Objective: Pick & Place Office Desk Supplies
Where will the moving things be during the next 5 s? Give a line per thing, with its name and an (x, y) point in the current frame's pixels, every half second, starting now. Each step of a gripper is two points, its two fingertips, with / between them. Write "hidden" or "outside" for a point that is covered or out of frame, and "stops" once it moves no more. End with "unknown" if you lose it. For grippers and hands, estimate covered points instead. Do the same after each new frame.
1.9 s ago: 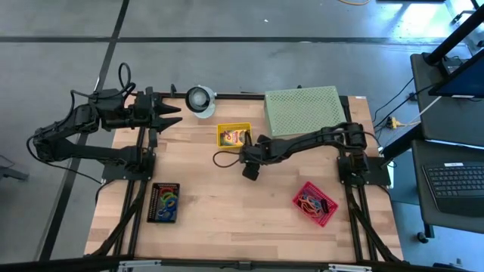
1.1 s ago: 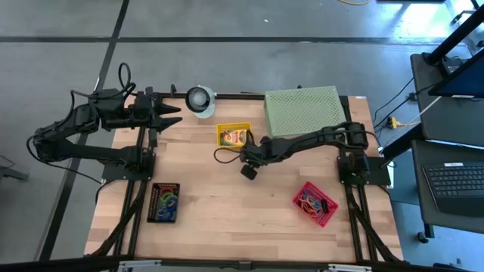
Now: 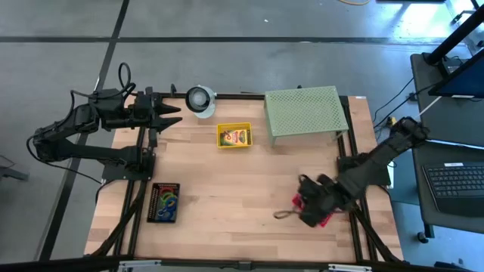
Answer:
pink basket with cables: (315, 204) (315, 204) (315, 204) (315, 204) (315, 203) (315, 203) (319, 199) (316, 198) (312, 190) (309, 163) (320, 124)
robot's right gripper: (303, 202)/(303, 202) (323, 214)/(323, 213) (320, 213)/(322, 209) (322, 227)/(324, 218) (329, 229)/(325, 221) (325, 225)/(321, 217) (320, 219)/(319, 218) (317, 220)/(317, 220) (313, 214)/(313, 214) (301, 183)/(301, 183) (313, 146)/(313, 146)

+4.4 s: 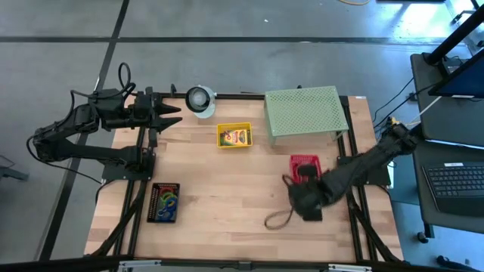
pink basket with cables: (306, 175) (318, 131) (324, 112) (330, 108) (334, 110) stops
robot's right gripper: (302, 196)/(302, 196) (311, 151)/(311, 151) (317, 133)/(317, 133) (323, 126)/(323, 126) (329, 130)/(329, 130) (328, 127)/(328, 127) (329, 129)/(329, 127) (329, 131)/(329, 122) (330, 127)/(331, 118) (327, 126)/(328, 117) (302, 132)/(301, 122)

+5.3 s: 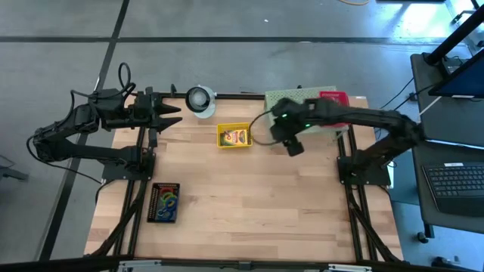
robot's left gripper: (184, 111)/(185, 119) (184, 111)/(185, 119) (184, 111)/(185, 119) (184, 111)/(185, 119) (184, 109)/(185, 117) (187, 101)/(188, 109) (190, 127)/(191, 134) (160, 163)/(160, 169) (167, 203)/(164, 211) (157, 221)/(157, 229) (162, 221)/(162, 229)
robot's right gripper: (276, 142)/(273, 133) (257, 147)/(253, 139) (250, 148)/(247, 142) (250, 147)/(247, 141) (231, 145)/(231, 139) (253, 121)/(256, 114) (266, 121)/(270, 114) (273, 125)/(276, 118) (278, 125)/(282, 118) (281, 122)/(285, 116) (279, 127)/(283, 120)

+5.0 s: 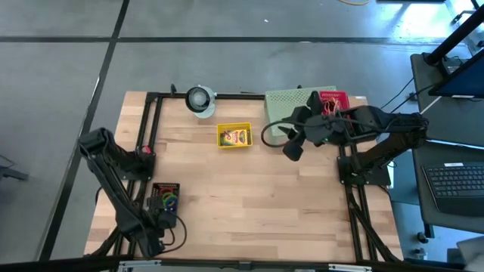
black basket with scissors: (163, 202) (163, 202) (163, 204) (181, 198) (210, 187) (228, 178) (234, 184) (238, 185) stops
robot's left gripper: (162, 221)/(162, 229) (165, 219)/(165, 226) (169, 221)/(169, 224) (181, 214)/(181, 214) (210, 199)/(210, 199) (232, 186)/(232, 186) (239, 191)/(239, 192) (242, 191)/(242, 194) (244, 193)/(244, 202) (240, 190)/(239, 200) (214, 171)/(215, 181)
robot's right gripper: (279, 127)/(283, 120) (276, 130)/(280, 123) (276, 130)/(280, 123) (275, 134)/(279, 127) (281, 145)/(284, 138) (282, 150)/(285, 143) (281, 151)/(284, 144) (281, 153)/(284, 145) (281, 155)/(284, 148) (282, 159)/(285, 151) (273, 172)/(276, 164)

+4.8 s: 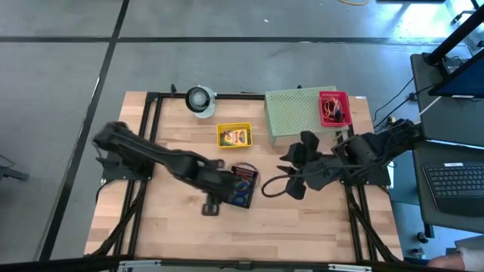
black basket with scissors: (240, 187) (240, 187) (240, 187) (240, 187) (240, 185) (245, 177) (252, 168) (259, 159) (275, 137) (291, 115) (302, 103)
robot's left gripper: (229, 180)/(229, 190) (196, 159)/(198, 168) (188, 153)/(190, 162) (186, 149)/(188, 158) (184, 146)/(185, 155) (183, 146)/(185, 155) (181, 145)/(183, 154) (180, 143)/(182, 152) (180, 143)/(181, 152) (178, 137)/(181, 147) (178, 134)/(181, 143)
robot's right gripper: (278, 166)/(281, 158) (244, 204)/(246, 196) (240, 215)/(242, 207) (237, 210)/(239, 200) (238, 207)/(240, 199) (237, 197)/(238, 197) (244, 204)/(244, 204) (257, 181)/(257, 180) (270, 144)/(270, 144) (287, 120)/(287, 120) (301, 121)/(301, 121)

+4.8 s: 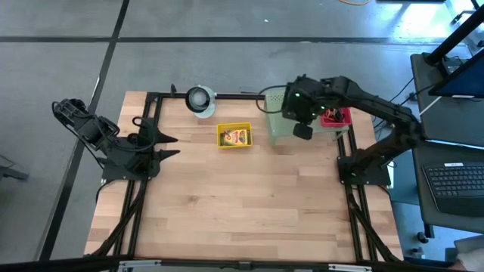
black basket with scissors: (301, 101) (304, 105) (306, 110) stops
robot's left gripper: (178, 134)/(181, 143) (178, 132)/(181, 140) (177, 129)/(181, 137) (177, 128)/(181, 137) (177, 128)/(181, 137) (179, 130)/(183, 139) (198, 121)/(200, 131) (214, 132)/(210, 139) (219, 132)/(213, 137) (218, 135)/(213, 140) (226, 146)/(226, 147)
robot's right gripper: (296, 119)/(296, 119) (300, 124)/(300, 124) (307, 127)/(307, 127) (308, 129)/(308, 129) (308, 132)/(309, 127) (305, 128)/(305, 119) (299, 127)/(301, 119) (286, 132)/(288, 123) (284, 138)/(285, 131) (281, 140)/(283, 133) (281, 143)/(282, 136)

